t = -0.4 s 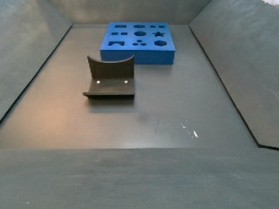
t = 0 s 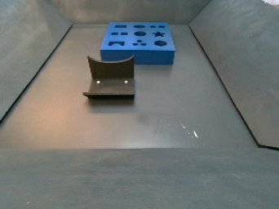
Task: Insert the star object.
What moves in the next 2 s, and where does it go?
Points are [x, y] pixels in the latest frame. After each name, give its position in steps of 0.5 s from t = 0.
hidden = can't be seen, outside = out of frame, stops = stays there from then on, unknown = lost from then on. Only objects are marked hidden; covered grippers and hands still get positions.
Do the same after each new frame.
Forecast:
blue star peg: hidden [150, 3] [153, 9] [156, 14] [160, 20]

